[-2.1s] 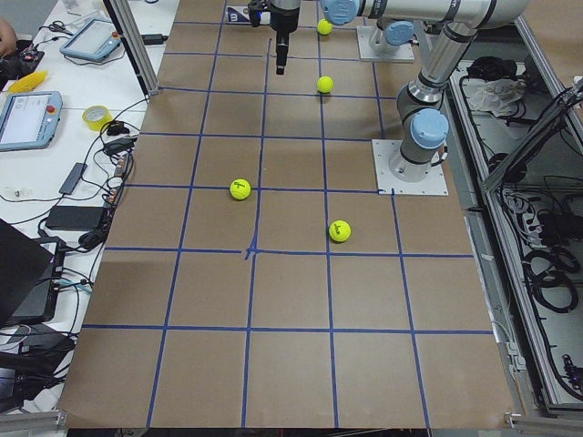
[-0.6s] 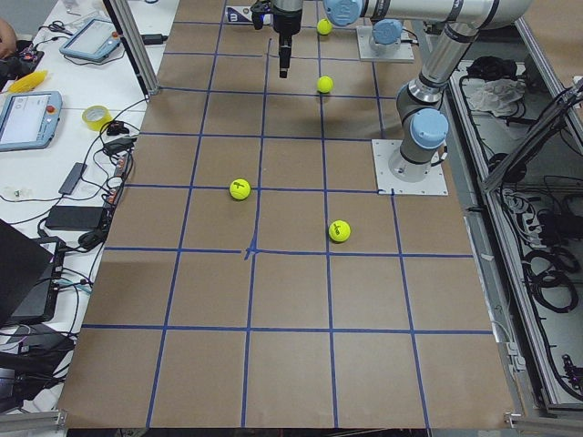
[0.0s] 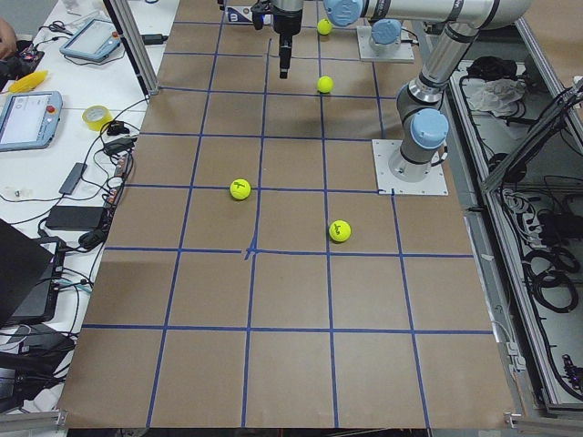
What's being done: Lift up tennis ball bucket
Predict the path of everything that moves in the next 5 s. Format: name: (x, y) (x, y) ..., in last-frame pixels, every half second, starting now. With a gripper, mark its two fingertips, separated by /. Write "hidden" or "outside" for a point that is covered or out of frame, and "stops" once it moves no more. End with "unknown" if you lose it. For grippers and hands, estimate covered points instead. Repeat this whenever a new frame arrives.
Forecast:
clear tennis ball can: (248, 15) (247, 14) (247, 13) (246, 18) (244, 28) (242, 38) (248, 59) (254, 80) (258, 97) (260, 102) (260, 102)
left gripper: (221, 10)/(223, 3) (224, 13)/(225, 5) (226, 17)/(228, 8) (228, 22)/(233, 15) (230, 29)/(242, 27) (232, 37)/(251, 38) (238, 59)/(257, 60) (243, 81)/(264, 81) (247, 99)/(269, 99) (246, 96)/(269, 96) (243, 44)/(251, 39)
right gripper: (283, 78)/(284, 69) (283, 79)/(284, 70) (283, 80)/(284, 71) (283, 85)/(284, 76) (282, 94)/(283, 84) (281, 102)/(281, 92) (282, 109)/(282, 98) (283, 115)/(283, 104) (283, 120)/(284, 109) (282, 119)/(283, 108) (269, 112)/(270, 101)

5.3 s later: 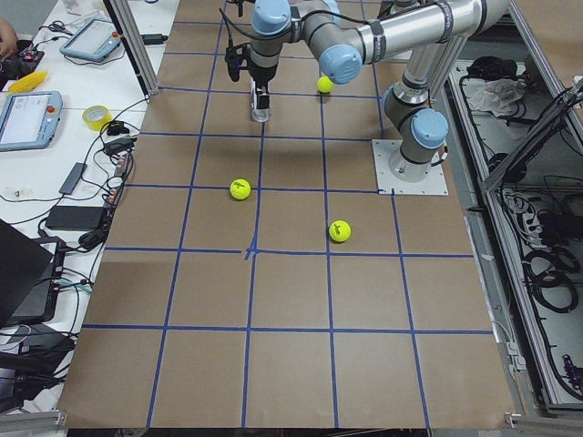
clear tennis ball can: (261, 102) (261, 102) (261, 102) (261, 102) (261, 102) (261, 102) (249, 96) (233, 87) (223, 82) (226, 88) (227, 90)
right gripper: (262, 108)/(263, 97) (254, 114)/(255, 104) (250, 119)/(251, 109) (255, 121)/(256, 110) (261, 121)/(261, 111) (261, 116)/(261, 108) (248, 100)/(249, 93) (232, 79)/(233, 73) (222, 66)/(222, 59) (227, 72)/(227, 64) (228, 74)/(228, 66)

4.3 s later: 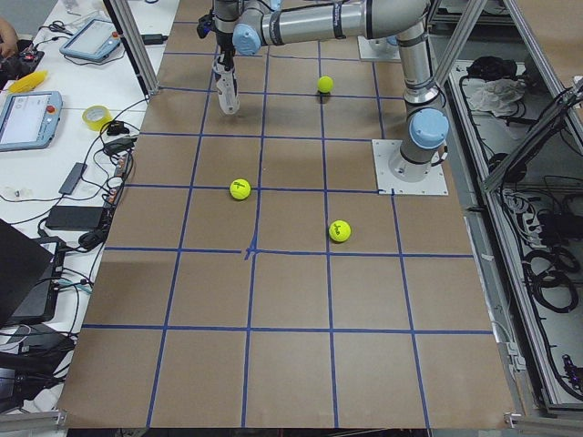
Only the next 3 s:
right gripper: (227, 71)/(227, 64) (227, 73)/(227, 65) (231, 73)/(231, 65) (239, 70)/(239, 61) (247, 66)/(248, 57) (259, 69)/(260, 59) (274, 76)/(275, 66)

